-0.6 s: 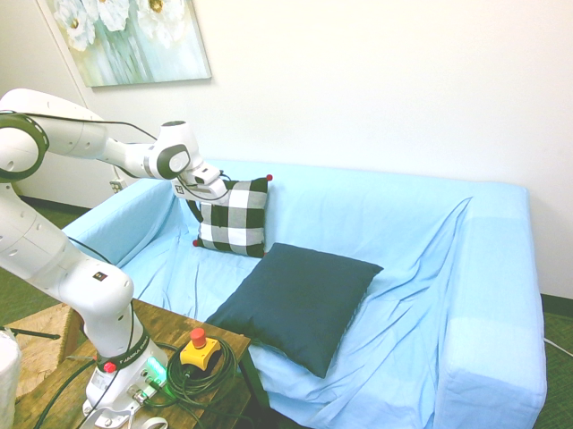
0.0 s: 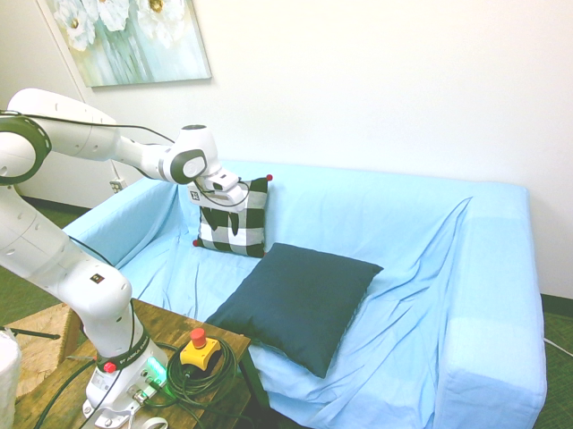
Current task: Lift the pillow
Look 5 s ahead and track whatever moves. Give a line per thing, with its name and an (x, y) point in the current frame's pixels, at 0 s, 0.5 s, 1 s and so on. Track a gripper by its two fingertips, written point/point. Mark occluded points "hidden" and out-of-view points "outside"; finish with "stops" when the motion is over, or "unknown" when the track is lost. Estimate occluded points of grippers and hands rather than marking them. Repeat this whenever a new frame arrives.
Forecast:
teal striped pillow: (295, 302) (295, 302) (295, 302) (295, 302) (295, 302) (295, 302) (296, 300) (298, 286) (305, 261) (316, 233) (329, 222)
gripper: (238, 236)/(219, 231) (255, 279)/(233, 273) (269, 319)/(247, 310) (273, 345)/(250, 335) (270, 345)/(248, 335) (267, 360)/(246, 350) (271, 349)/(251, 339) (279, 304)/(259, 295) (293, 252)/(274, 244) (310, 206)/(291, 200) (324, 178)/(307, 172)

